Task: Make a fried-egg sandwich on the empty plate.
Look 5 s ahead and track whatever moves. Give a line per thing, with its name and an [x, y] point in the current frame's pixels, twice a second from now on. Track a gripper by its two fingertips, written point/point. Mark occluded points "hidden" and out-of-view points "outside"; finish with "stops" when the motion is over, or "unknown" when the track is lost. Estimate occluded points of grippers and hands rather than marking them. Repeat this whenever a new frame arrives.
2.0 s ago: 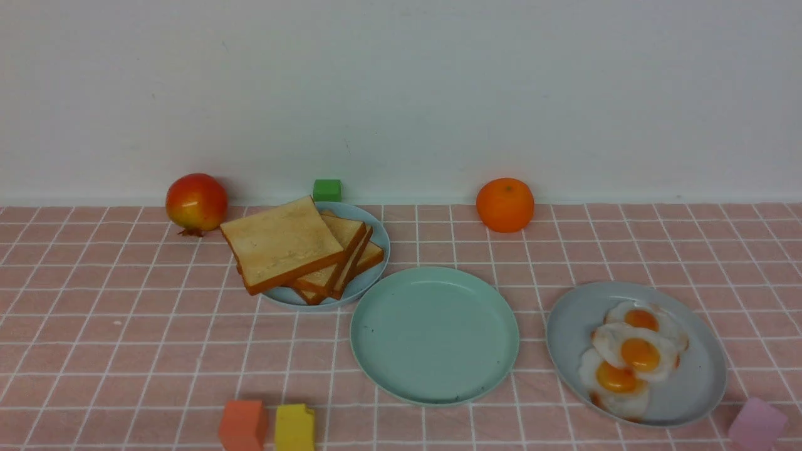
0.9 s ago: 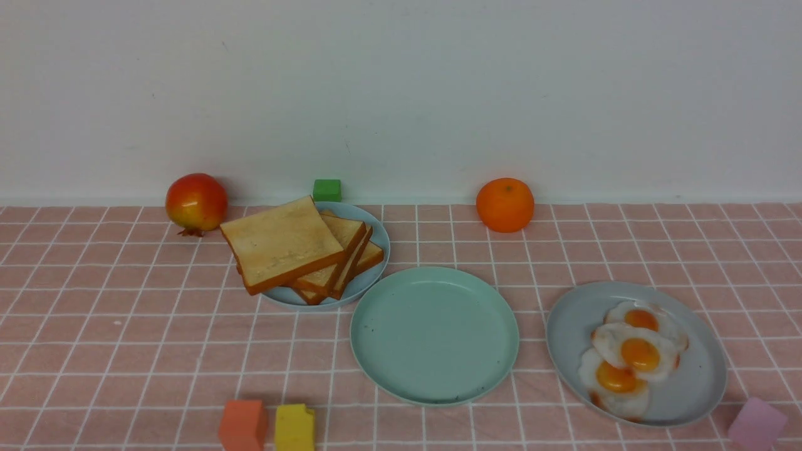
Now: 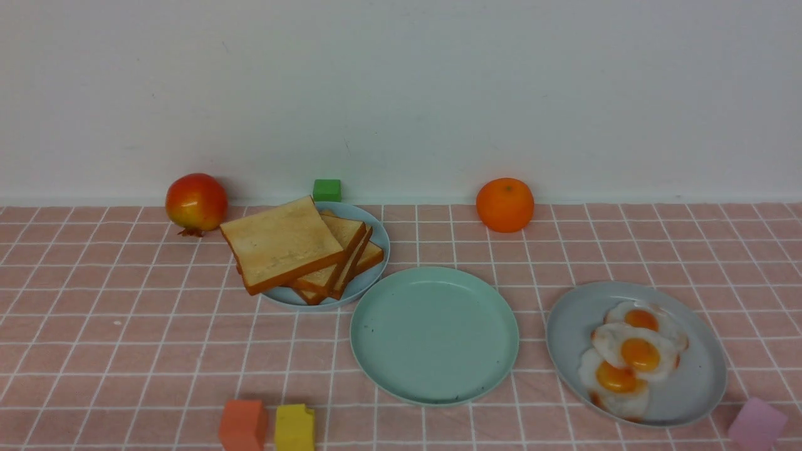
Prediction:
robot's left gripper: outside outside outside outside [63, 229]/[92, 215] [152, 220]/[174, 205] [191, 238]/[211, 205] [215, 238]/[229, 205] [220, 230]/[231, 203] [224, 236]/[234, 211] [232, 227]/[233, 224]
robot's right gripper: outside outside outside outside [786, 308]/outside [681, 399]/[707, 389] [624, 381]/[647, 368] [595, 355]/[615, 342] [595, 320]/[616, 308] [601, 267]/[623, 255] [602, 268]/[624, 256]

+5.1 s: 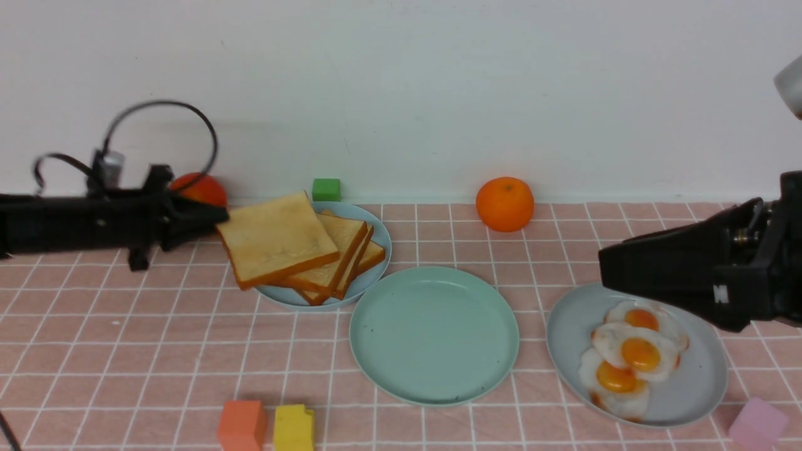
toast slice: [277, 239] [336, 192] [426, 297] [430, 317] [430, 327] [432, 336] stops
fried egg: [635, 351] [635, 351] [635, 351] [635, 351] [635, 351] [635, 351] [635, 351] [635, 351] [633, 350] [629, 350] [606, 332]
robot's left gripper: [221, 216]/[222, 213] [289, 143]/[291, 140] [392, 239]/[396, 237] [393, 264]/[398, 261] [379, 269]/[414, 251] [313, 150]/[352, 141] [207, 212]/[244, 215] [214, 266]/[249, 272] stops
robot's right gripper: [602, 268]/[624, 256] [642, 320]/[668, 308] [643, 338]/[668, 327] [645, 336]/[672, 329] [697, 304]/[742, 310] [711, 309]/[754, 332] [679, 342]/[718, 361] [664, 351]/[700, 371] [648, 344]/[677, 366] [652, 349]/[677, 367] [661, 355]/[669, 361]

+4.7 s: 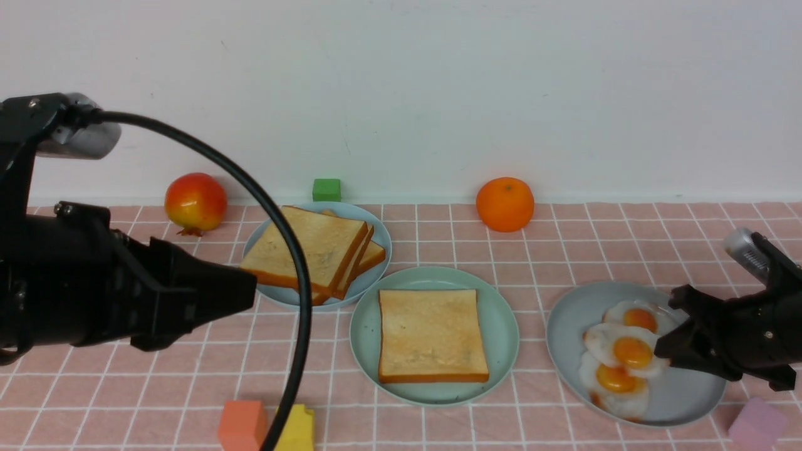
toast slice: [305, 251] [305, 251] [305, 251] [305, 251] [305, 251] [305, 251] [305, 251] [305, 251] [305, 250] [308, 236] [355, 219]
fried egg: [628, 350] [592, 320] [556, 299] [516, 309] [476, 319] [444, 327] stops
robot's left gripper: [215, 267]/[250, 272] [215, 267]/[250, 272] [214, 262]/[249, 267] [216, 269]/[251, 274] [215, 265]/[250, 260] [191, 240]/[220, 218] [213, 238]/[241, 220] [241, 256]/[265, 240] [257, 256]/[269, 248] [251, 226]/[257, 222] [314, 202]/[321, 198]
robot's right gripper: [660, 355]/[670, 362] [663, 345]/[671, 351] [557, 288]/[562, 292] [472, 301]/[477, 304] [470, 313]/[503, 320] [577, 284]/[627, 275] [540, 389]/[585, 357] [538, 397]/[582, 365] [543, 393]/[587, 359] [548, 401]/[593, 367] [630, 377]/[681, 339]

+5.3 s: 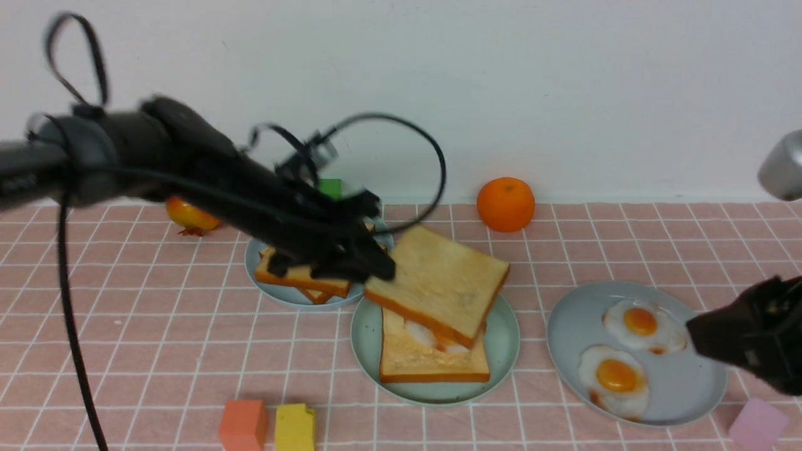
toast slice: [437, 284] [463, 285] [452, 249] [442, 296] [441, 311] [440, 326] stops
robot's left gripper: [388, 274]/[396, 268] [423, 296]/[431, 290] [377, 257]/[386, 250] [392, 301]/[400, 296] [397, 321]/[407, 313] [385, 332]/[420, 304] [294, 287]/[329, 273] [305, 198]/[306, 198] outside outside outside
robot's right gripper: [695, 339]/[759, 305] [733, 335]/[801, 299] [732, 333]/[800, 298] [733, 335]/[801, 300] [734, 336]/outside [737, 343]/outside [744, 346]/[798, 321] outside outside outside outside

